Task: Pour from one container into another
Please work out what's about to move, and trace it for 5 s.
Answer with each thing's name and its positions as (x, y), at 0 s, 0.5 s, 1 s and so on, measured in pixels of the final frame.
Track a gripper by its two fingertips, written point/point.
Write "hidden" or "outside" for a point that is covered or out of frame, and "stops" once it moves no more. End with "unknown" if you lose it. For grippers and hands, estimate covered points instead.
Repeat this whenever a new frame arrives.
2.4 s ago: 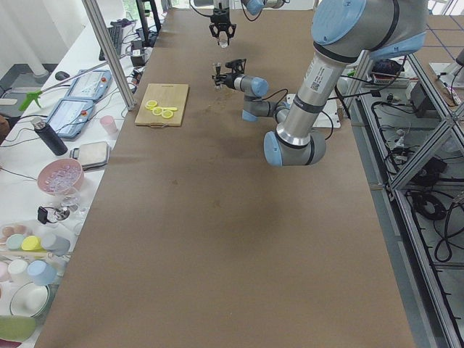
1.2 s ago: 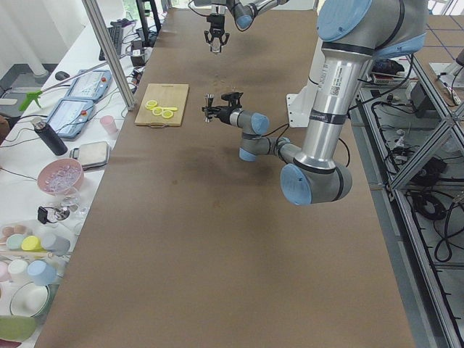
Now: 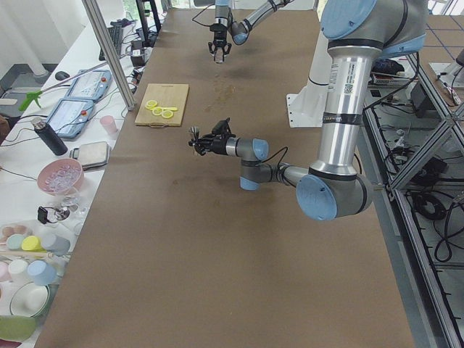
steel jigger: (195, 141) (198, 148) (200, 159) (202, 172) (204, 184) (207, 189) (210, 192) (211, 194) stops
small clear glass: (219, 57) (223, 61) (225, 63) (226, 65) (226, 66) stops
robot's left gripper: (190, 143)/(192, 140) (193, 152)/(194, 148) (193, 165)/(194, 161) (196, 176)/(195, 172) (197, 190)/(196, 186) (201, 196)/(200, 192) (204, 197)/(202, 193) (205, 198)/(204, 195) (207, 199)/(205, 195) (208, 200)/(205, 192) (212, 202)/(207, 185)
robot's right gripper: (223, 63)/(216, 63) (227, 67)/(220, 67) (231, 71)/(224, 71) (232, 72)/(225, 72) (231, 73)/(224, 73) (230, 74)/(223, 73) (233, 72)/(220, 72) (233, 72)/(219, 71) (232, 70)/(218, 70) (231, 65)/(217, 65) (223, 58)/(209, 57)

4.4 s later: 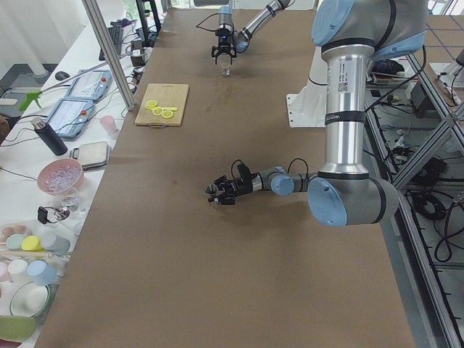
robot's left gripper: (207, 199)/(205, 193) (212, 203)/(207, 186) (218, 194)/(214, 177) (223, 183)/(220, 166) (225, 158)/(222, 144) (220, 127)/(220, 119) (200, 121)/(208, 117) (169, 148)/(184, 142) (152, 203)/(166, 185) (177, 258)/(182, 232) (201, 269)/(203, 241)
robot's right gripper: (231, 66)/(217, 66) (224, 59)/(210, 58) (217, 57)/(204, 55) (209, 56)/(198, 52) (204, 42)/(197, 36) (205, 24)/(202, 17) (218, 13)/(219, 6) (235, 11)/(236, 4) stops

